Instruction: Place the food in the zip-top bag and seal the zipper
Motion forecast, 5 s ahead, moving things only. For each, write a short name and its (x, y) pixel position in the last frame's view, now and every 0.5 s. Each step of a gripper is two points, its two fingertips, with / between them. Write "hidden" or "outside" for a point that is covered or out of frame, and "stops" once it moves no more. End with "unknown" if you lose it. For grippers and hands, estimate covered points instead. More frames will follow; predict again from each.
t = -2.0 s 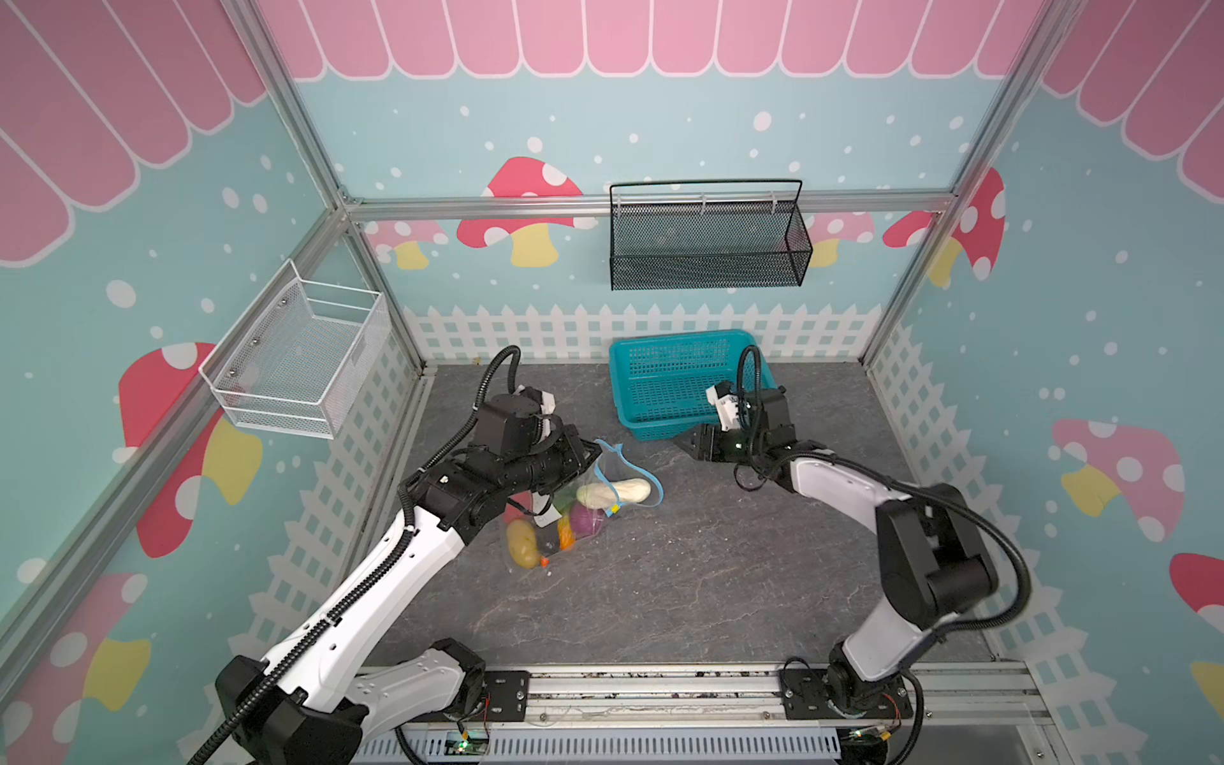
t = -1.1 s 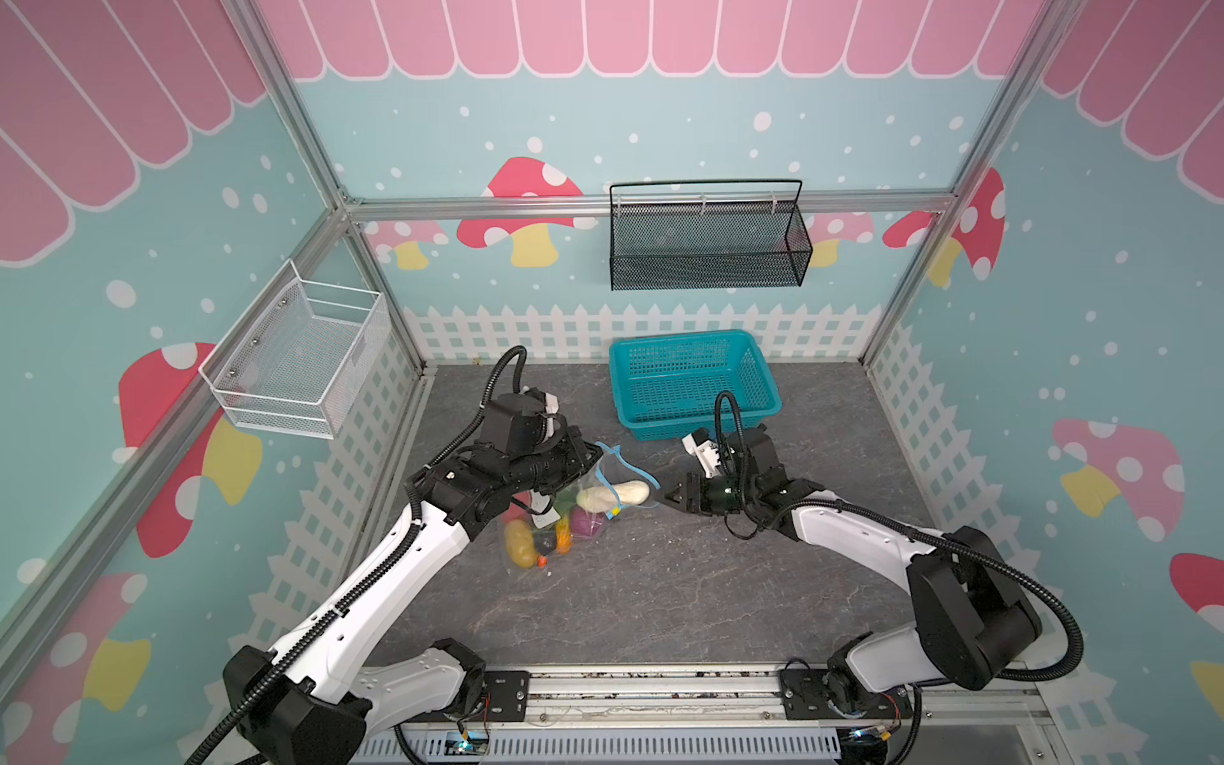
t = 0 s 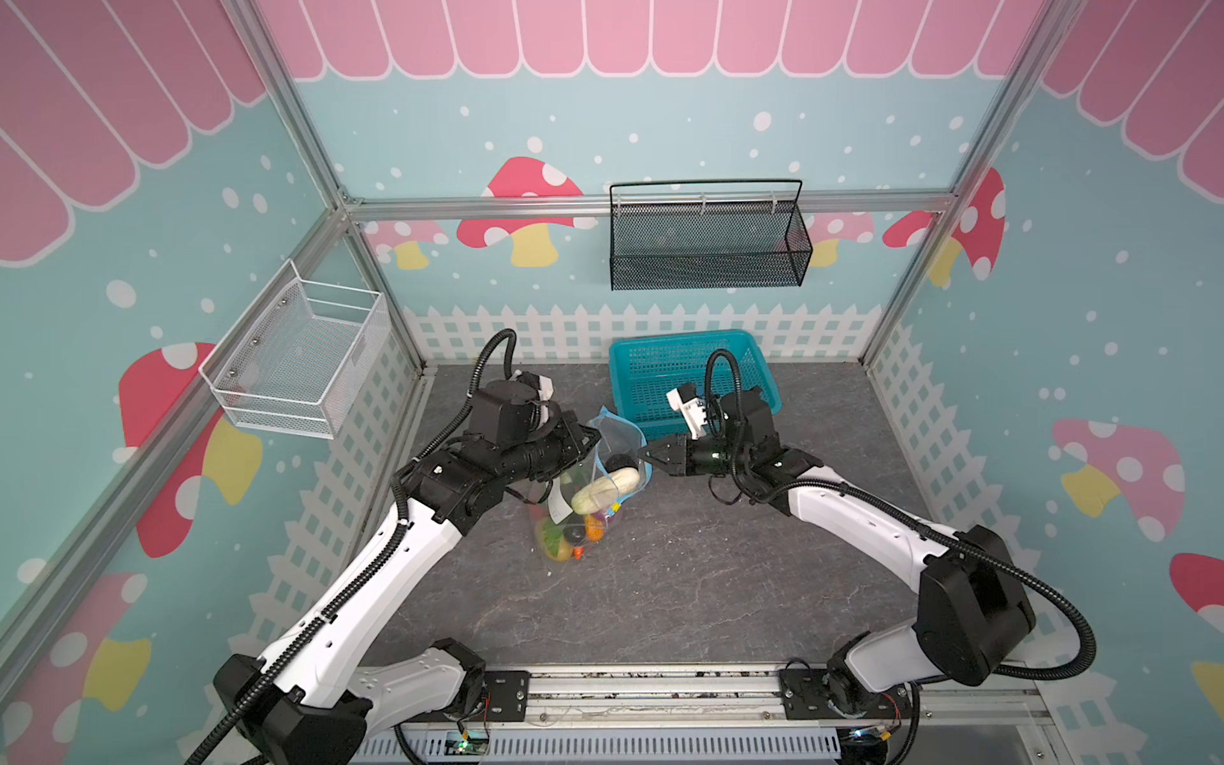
clear zip-top bag of toy vegetables: (591, 488) (614, 472) stops
robot's left gripper: (599, 436)/(599, 436) (592, 431)/(592, 431) (616, 436)/(627, 431) (600, 458)/(629, 456) (570, 471)/(613, 473) (589, 489)/(628, 496) (604, 476)/(638, 482) (606, 474)/(639, 482) (611, 480)/(630, 487) (611, 475)/(617, 477) (609, 472)/(611, 472)
robot's right gripper: (639, 454)/(639, 454) (621, 431)/(621, 431) (620, 432)/(620, 432) (622, 426)/(623, 426) (624, 426)/(624, 426) (631, 422)/(632, 422) (632, 422)/(632, 422) (632, 420)/(633, 421) (635, 418)/(636, 418) (636, 417)/(637, 418) (640, 413)/(650, 412)

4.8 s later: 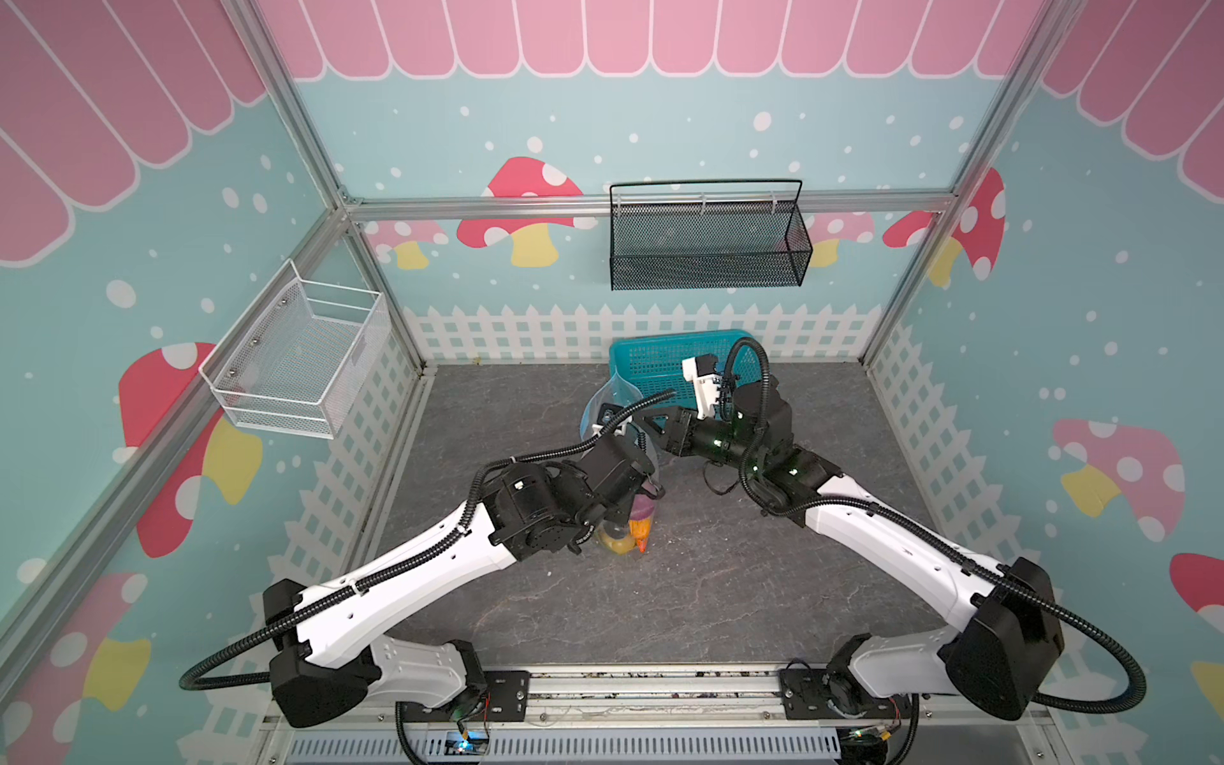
robot's left gripper: (610, 473)/(613, 474) (608, 468)/(608, 468) (597, 457)/(597, 457) (583, 443)/(583, 443) (581, 443)/(582, 444) (574, 435)/(575, 435) (576, 452)/(576, 453) stops
robot's right gripper: (635, 415)/(643, 416) (661, 465)/(676, 447) (669, 437)/(680, 417) (653, 426)/(656, 401) (639, 431)/(638, 414) (635, 449)/(634, 437) (656, 446)/(653, 429) (663, 411)/(659, 388) (651, 399)/(648, 382) (643, 395)/(640, 386) (647, 396)/(647, 395)

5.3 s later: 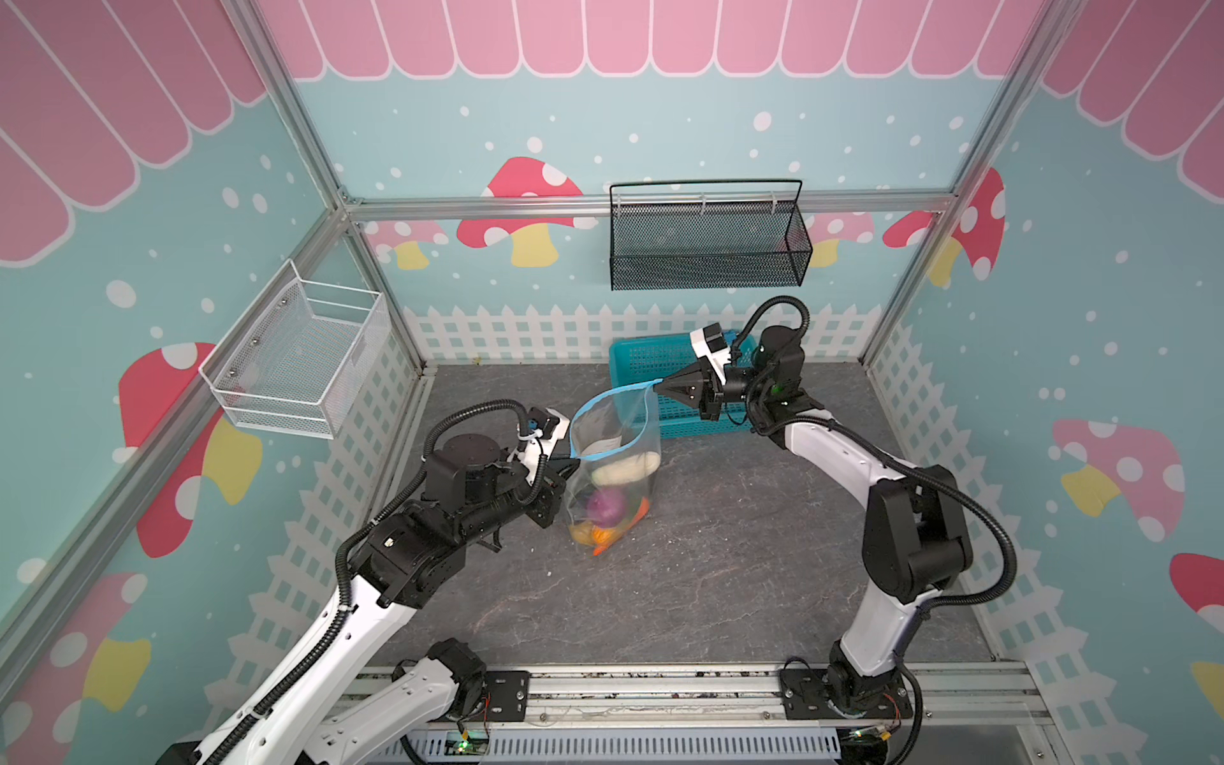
clear zip-top bag of toy vegetables: (614, 469) (629, 477) (642, 481) (642, 485) (640, 490) stops
robot's left gripper: (576, 461)/(577, 462) (571, 466)/(571, 466) (583, 458)/(584, 459) (593, 459)/(593, 459) (596, 464)/(597, 464) (598, 465)/(598, 466) (599, 465)/(600, 466) (582, 459)/(597, 476) (576, 474)/(593, 488) (582, 468)/(590, 475) (582, 474)/(584, 476)
robot's right gripper: (654, 386)/(654, 386) (684, 417)/(684, 417) (715, 420)/(715, 419) (709, 450)/(715, 408) (638, 473)/(632, 420) (618, 475)/(610, 438) (614, 466)/(612, 457) (614, 461)/(614, 459) stops

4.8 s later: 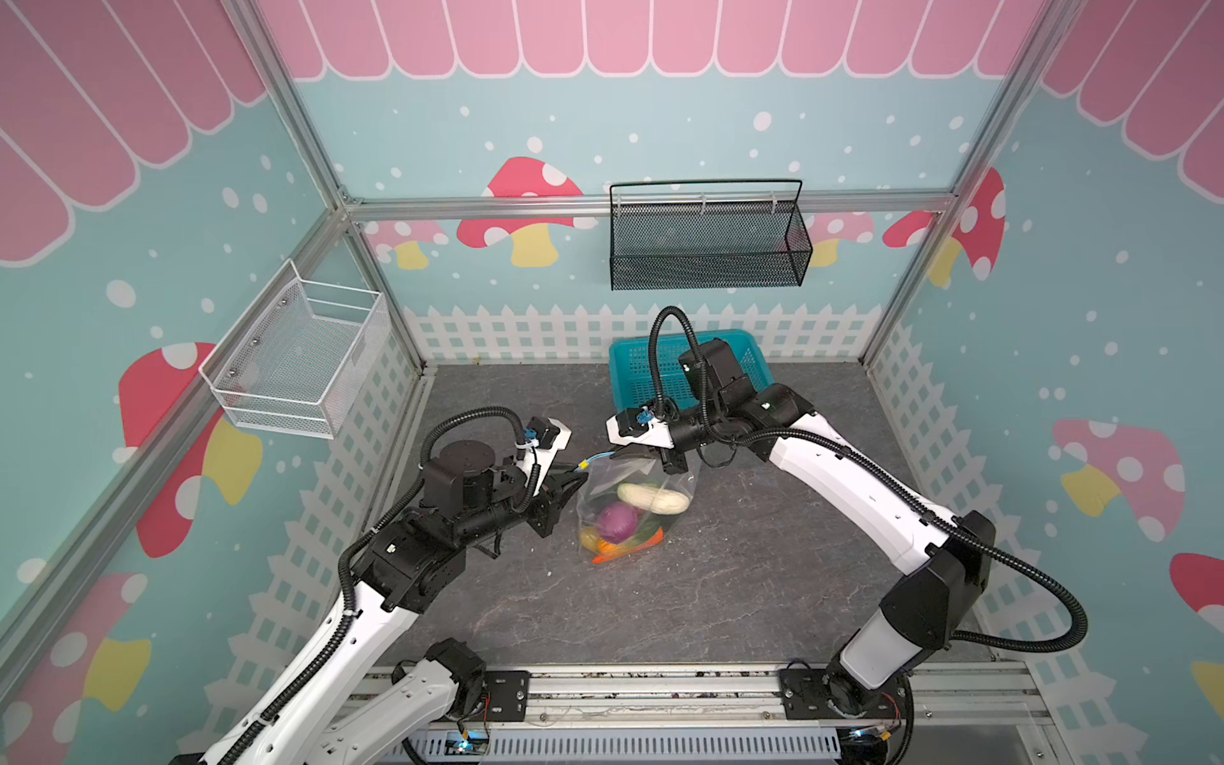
robot's left gripper: (580, 470)/(587, 476) (580, 474)/(584, 478) (579, 470)/(579, 470) (583, 462)/(583, 462) (582, 462)/(582, 462) (575, 455)/(575, 455) (568, 447)/(568, 447) (578, 450)/(592, 465) (592, 455)/(596, 460) (592, 458)/(592, 458) (585, 455)/(585, 455)
robot's right gripper: (612, 457)/(611, 455) (612, 455)/(611, 454) (613, 461)/(610, 448) (593, 462)/(587, 437) (586, 458)/(585, 453) (587, 452)/(586, 448) (596, 448)/(596, 444) stops

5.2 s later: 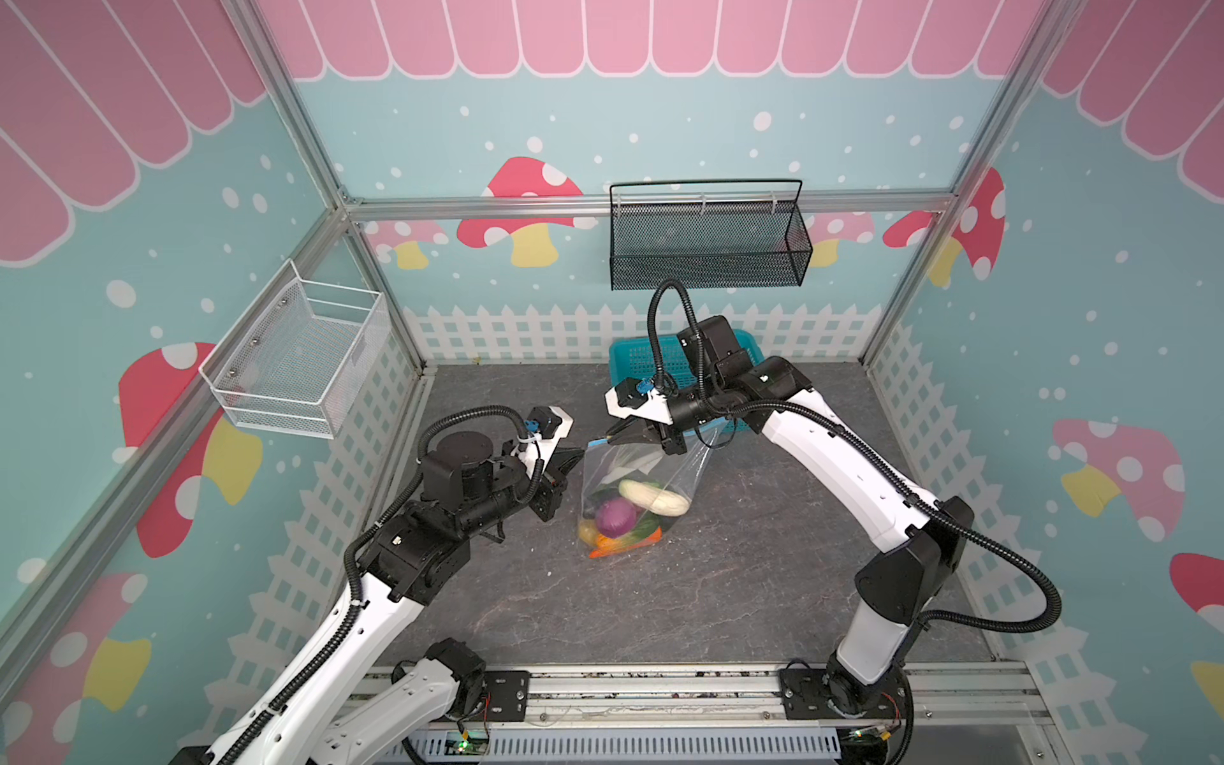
clear zip-top bag of toy vegetables: (645, 484) (646, 482) (646, 482) (646, 482) (645, 482) (640, 480) (629, 478) (622, 476) (602, 469) stops
robot's left gripper: (583, 453)/(583, 453) (583, 439)/(606, 463) (596, 430)/(613, 449) (602, 440)/(610, 449) (604, 447)/(604, 447) (582, 437)/(582, 437) (560, 428)/(560, 428) (546, 419)/(546, 419) (522, 410)/(522, 410) stops
robot's right gripper: (610, 441)/(609, 437) (612, 441)/(611, 437) (612, 443)/(611, 439) (612, 443)/(611, 439) (612, 443)/(611, 440) (612, 439)/(611, 436) (614, 435)/(613, 432) (624, 428)/(623, 425) (638, 426)/(637, 422) (647, 424)/(647, 420) (650, 422)/(650, 418)

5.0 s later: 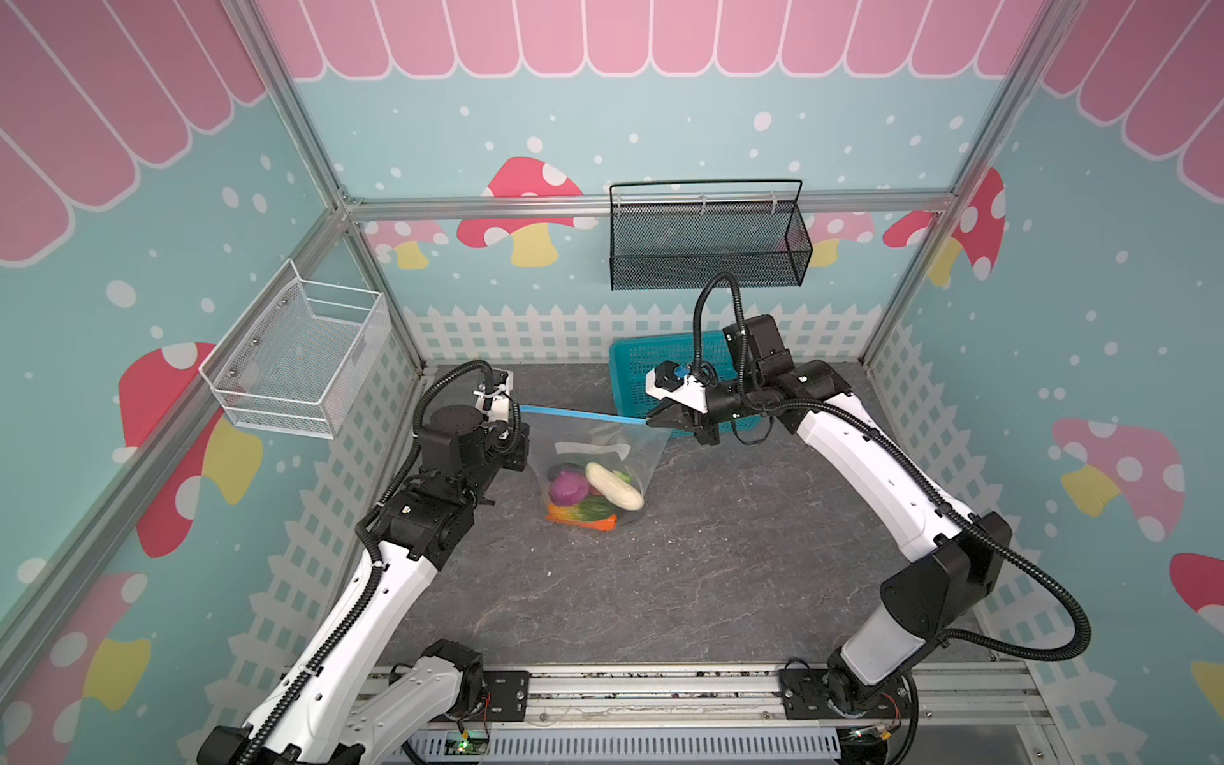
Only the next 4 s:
clear zip-top bag of toy vegetables: (597, 467) (594, 467) (594, 465) (588, 464) (587, 464) (587, 466) (608, 472) (612, 498) (631, 547)
robot's left gripper: (515, 411)/(515, 411) (513, 410)/(513, 410) (515, 410)/(515, 410) (528, 407)/(528, 407) (533, 411)/(533, 411) (532, 410)/(537, 412) (496, 401)/(548, 413) (467, 404)/(522, 401) (467, 485)/(517, 477)
robot's right gripper: (650, 422)/(650, 418) (653, 422)/(653, 418) (655, 430)/(656, 411) (604, 426)/(606, 393) (601, 415)/(602, 405) (601, 412)/(601, 411) (622, 424)/(622, 423) (573, 439)/(574, 439) (731, 515)/(765, 515)

